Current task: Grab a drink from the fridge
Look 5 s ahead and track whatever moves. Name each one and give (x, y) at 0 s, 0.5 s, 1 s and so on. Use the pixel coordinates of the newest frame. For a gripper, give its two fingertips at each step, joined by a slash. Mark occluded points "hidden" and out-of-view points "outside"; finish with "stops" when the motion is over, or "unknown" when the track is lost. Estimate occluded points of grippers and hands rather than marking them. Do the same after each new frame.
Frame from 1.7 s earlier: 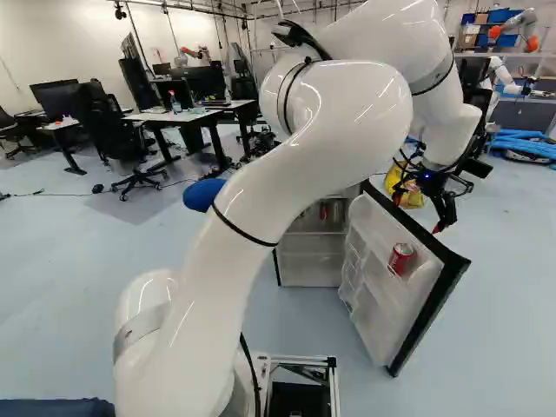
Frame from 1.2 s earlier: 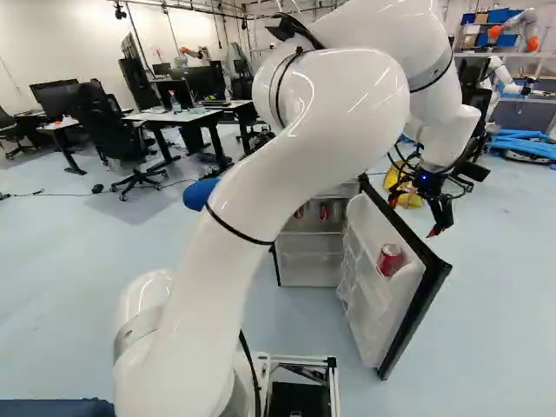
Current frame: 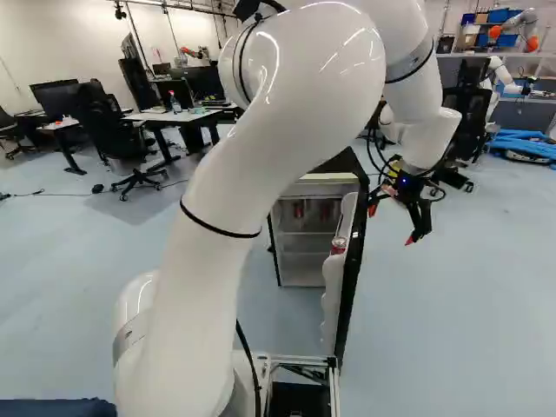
black mini fridge door: (345, 276) (336, 272) (328, 269) (325, 266) (322, 264) (319, 260) (317, 257) (316, 254) (315, 252) (314, 249) (313, 247)
red soda can: (339, 253) (325, 246) (316, 242) hidden hidden hidden hidden hidden hidden hidden hidden
black gripper with orange fingertips: (370, 217)/(405, 245) (360, 219)/(395, 247) (349, 222)/(383, 249) (338, 224)/(372, 251) (326, 227)/(359, 252) (313, 229)/(346, 253) (300, 229)/(334, 252) (290, 229)/(324, 250) (283, 227)/(318, 245) (279, 224)/(315, 238) (275, 220)/(312, 230)

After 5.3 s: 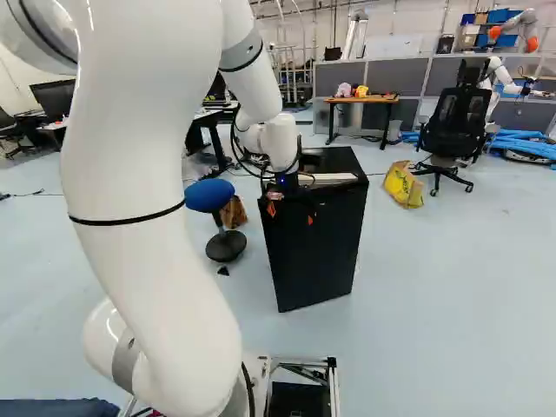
black gripper with orange fingertips: (273, 217)/(310, 225) (272, 212)/(309, 218) (272, 206)/(308, 211) (272, 201)/(308, 203) (273, 203)/(308, 205) (273, 203)/(308, 205) (274, 200)/(308, 202) (274, 197)/(309, 198) (273, 197)/(309, 198) (270, 198)/(306, 199) (270, 187)/(306, 188)

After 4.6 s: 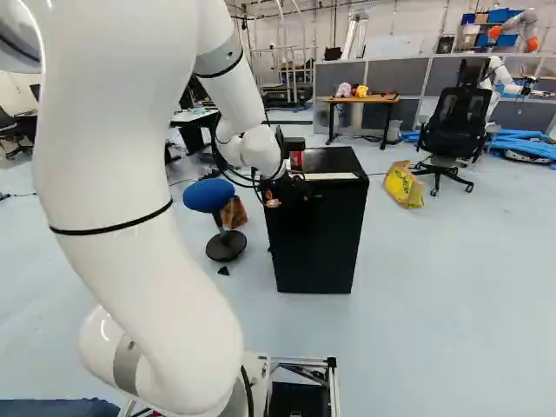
black gripper with orange fingertips: (269, 198)/(306, 199) (270, 185)/(306, 186) (270, 171)/(307, 172) (271, 159)/(308, 160) (272, 153)/(309, 154) (274, 148)/(310, 148) (275, 148)/(310, 148) (278, 153)/(312, 153) (280, 153)/(312, 153) stops

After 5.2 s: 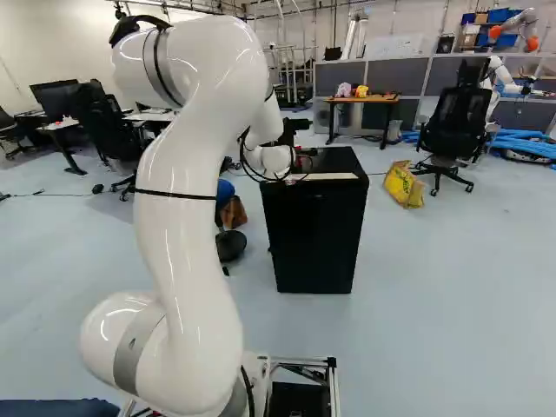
red soda can: (295, 156) (295, 156) (296, 156) (297, 155) (296, 150) (295, 149) (292, 150) (287, 153) (276, 162) (265, 176) (258, 192)
black gripper with orange fingertips: (284, 154)/(311, 154) (288, 153)/(306, 153) (289, 153)/(303, 153) (290, 151)/(304, 151) (290, 147)/(304, 147) (287, 146)/(302, 146) (284, 147)/(300, 147) (279, 150)/(295, 150) (268, 158)/(285, 158) (256, 172)/(276, 172) (248, 188)/(268, 188)

